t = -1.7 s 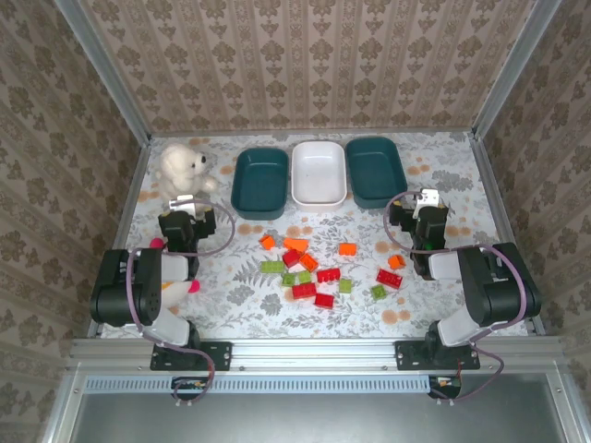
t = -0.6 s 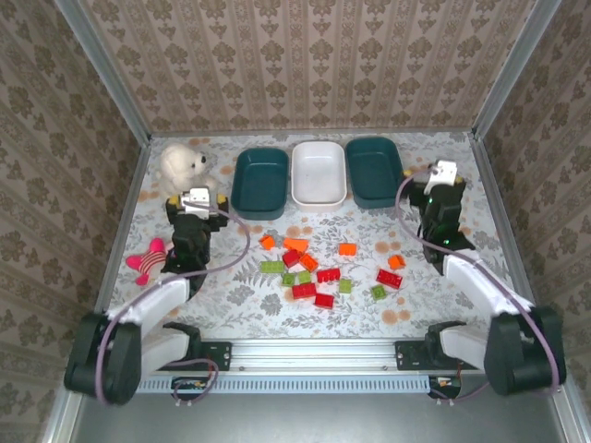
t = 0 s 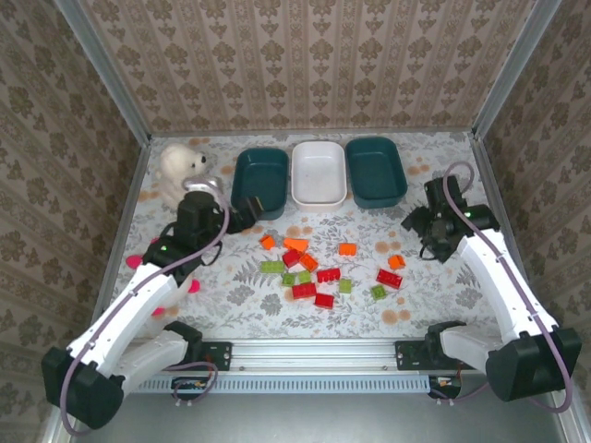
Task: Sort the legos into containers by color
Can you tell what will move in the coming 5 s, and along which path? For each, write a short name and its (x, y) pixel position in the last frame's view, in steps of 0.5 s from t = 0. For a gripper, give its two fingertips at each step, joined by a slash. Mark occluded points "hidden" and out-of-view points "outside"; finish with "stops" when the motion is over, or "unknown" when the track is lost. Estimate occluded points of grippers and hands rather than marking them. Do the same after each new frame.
small orange lego brick: (396, 262) (396, 262) (395, 251) (392, 233) (382, 205) (371, 180) stops
robot's left gripper: (223, 210)/(253, 202) (258, 230)/(287, 229) (264, 229)/(292, 228) (264, 229)/(293, 228) (265, 216)/(294, 212) (264, 205)/(293, 198) (260, 215)/(287, 209) (264, 242)/(289, 246) (272, 260)/(291, 271) (278, 255)/(295, 271) (281, 253)/(294, 266)
robot's right gripper: (411, 226)/(434, 247) (395, 253)/(409, 277) (393, 252)/(402, 270) (392, 256)/(397, 267) (382, 184)/(389, 191) (368, 172)/(375, 177) (368, 168)/(382, 179) (361, 142)/(380, 152) (365, 243)/(384, 248) (363, 245)/(382, 249) (356, 242)/(376, 247)

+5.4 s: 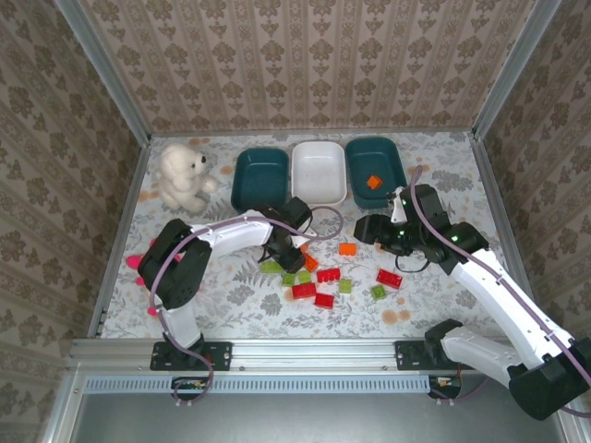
small green lego brick: (378, 292) (378, 292) (378, 292) (378, 292) (378, 292) (378, 292) (378, 292) (378, 292) (374, 284) (359, 246) (314, 186)
robot's left gripper: (285, 257)/(294, 267) (284, 251)/(291, 258) (255, 197)/(264, 199) (255, 187)/(263, 188) (251, 189)/(267, 190) (244, 164)/(267, 161) (246, 230)/(270, 228) (245, 233)/(269, 230) (247, 234)/(271, 231) (246, 225)/(270, 222) (237, 215)/(262, 210)
robot's right gripper: (356, 231)/(373, 238) (356, 230)/(374, 237) (348, 218)/(365, 226) (343, 212)/(360, 219) (343, 215)/(360, 222) (357, 236)/(378, 241) (368, 298)/(395, 300) (365, 295)/(389, 295) (368, 294)/(382, 294) (349, 248)/(361, 248) (308, 187)/(318, 188)

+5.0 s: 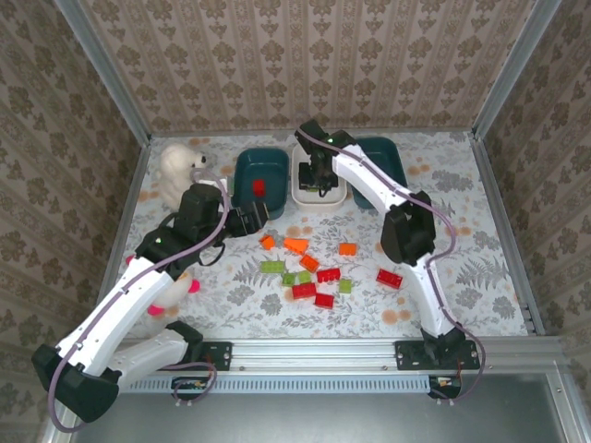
long red lego brick: (389, 278) (389, 278) (389, 278) (389, 278) (389, 278) (389, 278) (389, 278) hidden hidden hidden (264, 185)
robot's left gripper: (236, 215)/(262, 210) (228, 221)/(254, 215) (228, 225)/(252, 219) (228, 235)/(251, 228) (240, 246)/(261, 239) (320, 249)/(338, 261) (379, 265)/(392, 290) (391, 263)/(400, 292) (391, 272)/(395, 286) (381, 259)/(385, 268) (294, 171)/(303, 173)
robot's right gripper: (308, 187)/(318, 187) (313, 188)/(326, 190) (309, 165)/(327, 168) (326, 166)/(346, 167) (345, 228)/(365, 228) (372, 219)/(395, 222) (408, 208)/(435, 217) (416, 217)/(443, 226) (412, 214)/(440, 224) (407, 208)/(434, 218) (359, 190)/(383, 198)

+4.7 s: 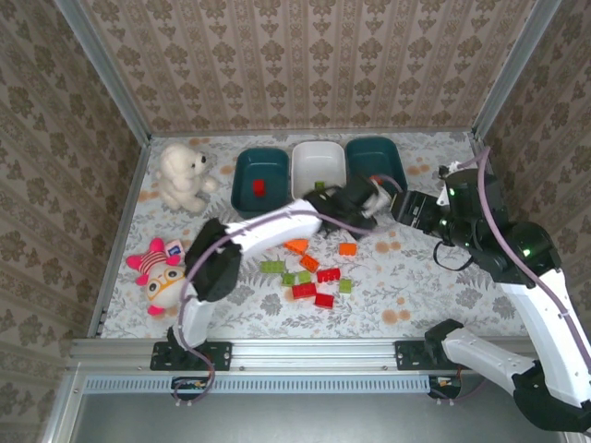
long red lego brick: hidden (264, 185) (268, 198) (274, 201) stops
long green lego brick: (272, 267) (272, 267) (272, 267) (272, 267) (272, 267) (272, 267) (273, 267) (281, 253) (298, 217) (309, 191) (304, 196)
robot's left gripper: (362, 218)/(368, 225) (267, 174)/(276, 175) (265, 193)/(273, 192) (267, 198)/(280, 196) (255, 189)/(275, 183) (205, 234)/(228, 219) (189, 257)/(211, 239) (189, 258)/(211, 241) (208, 247)/(229, 233) (232, 232)/(255, 222) (232, 232)/(255, 222)
robot's right gripper: (398, 202)/(425, 211) (341, 191)/(363, 198) (334, 191)/(355, 199) (334, 195)/(356, 202) (308, 230)/(330, 226) (269, 273)/(285, 255) (268, 273)/(282, 254) (272, 270)/(278, 263) (287, 224)/(295, 220) (302, 187)/(310, 187) (298, 194)/(315, 196)

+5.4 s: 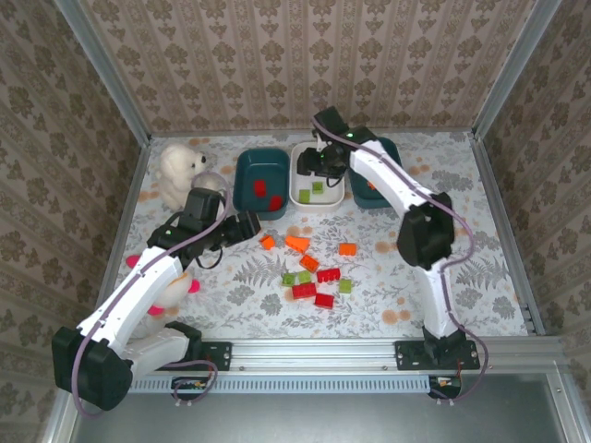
small red lego brick: (324, 301) (324, 301) (324, 301) hidden hidden hidden hidden hidden (260, 205) stops
robot's left gripper: (232, 234)/(255, 225) (238, 247)/(262, 244) (240, 260)/(262, 259) (310, 287)/(324, 309) (326, 289)/(330, 318) (325, 288)/(327, 314) (330, 294)/(332, 305) (289, 208)/(298, 215) (255, 201)/(265, 202) (253, 205)/(264, 206) (247, 196)/(271, 197)
robot's right gripper: (303, 171)/(320, 174) (312, 219)/(331, 218) (313, 245)/(333, 241) (365, 242)/(389, 245) (397, 248)/(423, 255) (396, 247)/(423, 255) (394, 244)/(420, 252) (379, 232)/(405, 238) (340, 226)/(363, 230) (337, 226)/(360, 230) (326, 228)/(350, 229)

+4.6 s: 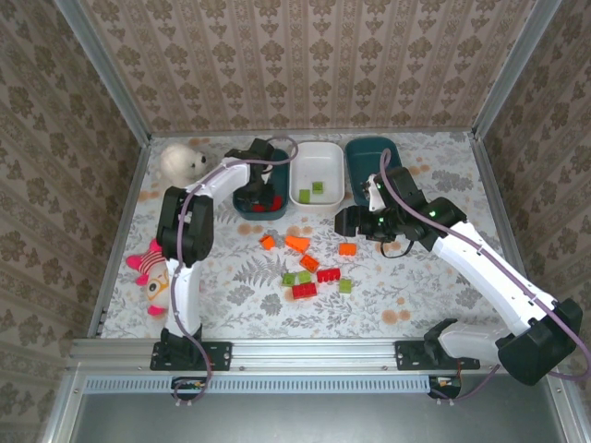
small orange lego brick: (267, 242) (267, 242) hidden hidden hidden (266, 244) (323, 209) (367, 186) (368, 191) hidden (368, 193)
robot's left gripper: (253, 204)/(266, 206) (242, 194)/(268, 193) (199, 258)/(225, 243) (190, 285)/(214, 267) (187, 283)/(212, 265) (190, 283)/(213, 265) (219, 263)/(243, 253) (268, 225)/(295, 222) (274, 216)/(301, 215) (280, 217)/(306, 221) (321, 251)/(335, 272)
robot's right gripper: (337, 226)/(359, 230) (312, 231)/(336, 229) (260, 244)/(281, 235) (257, 252)/(276, 239) (260, 247)/(271, 239) (261, 245)/(269, 239) (298, 203)/(307, 200) (363, 181)/(372, 183) (363, 184)/(380, 189) (362, 157)/(380, 161) (376, 238)/(399, 244)

